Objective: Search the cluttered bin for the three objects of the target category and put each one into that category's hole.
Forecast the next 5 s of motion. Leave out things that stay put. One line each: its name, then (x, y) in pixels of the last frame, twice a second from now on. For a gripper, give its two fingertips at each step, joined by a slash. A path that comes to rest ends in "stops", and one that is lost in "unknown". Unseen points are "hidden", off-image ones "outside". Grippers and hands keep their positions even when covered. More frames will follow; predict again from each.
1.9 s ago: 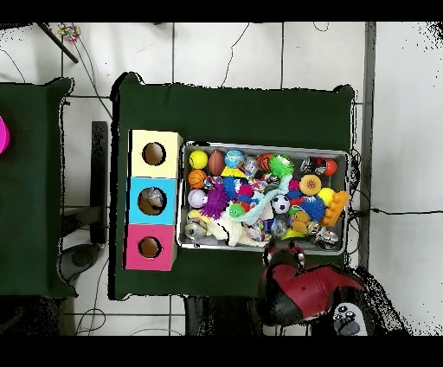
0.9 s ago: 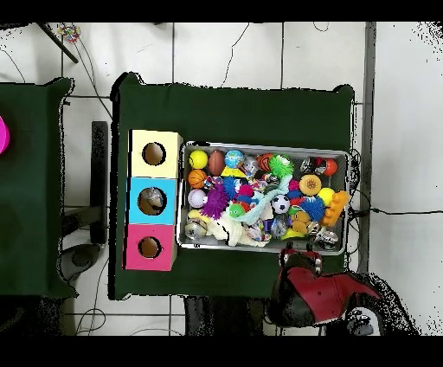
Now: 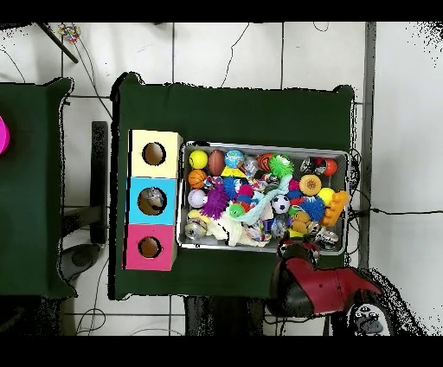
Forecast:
robot gripper: (287, 233)/(309, 236) (278, 226)/(300, 231) (264, 221)/(286, 224) (266, 223)/(288, 227) (269, 224)/(290, 229) (271, 226)/(291, 231) (272, 227)/(290, 232) (274, 227)/(292, 233) (274, 226)/(292, 233) (268, 221)/(286, 229) (255, 214)/(272, 223)

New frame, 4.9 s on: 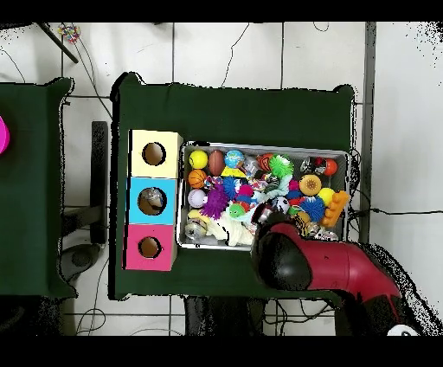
clear capsule ball with blue toy: hidden hidden (184, 208) (164, 207) (153, 204) stops
robot gripper: (261, 215)/(278, 224) (229, 209)/(247, 217) (184, 207)/(203, 210) (154, 206)/(174, 208) (143, 204)/(163, 205) (140, 201)/(160, 203) (138, 197)/(160, 201) (135, 194)/(159, 199) (176, 187)/(199, 196) (215, 185)/(236, 196) (258, 172)/(276, 188)

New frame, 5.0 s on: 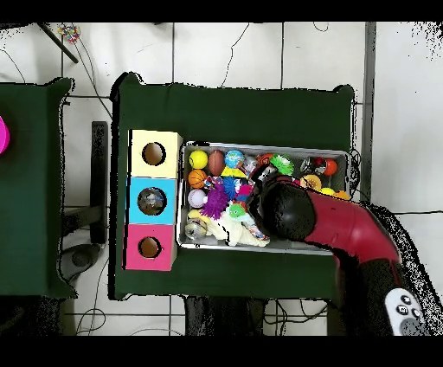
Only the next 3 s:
robot gripper: (258, 172)/(276, 188) (296, 156)/(311, 175) (308, 150)/(321, 169) (309, 143)/(321, 164) (305, 138)/(317, 159) (308, 138)/(319, 159) (315, 140)/(325, 160)

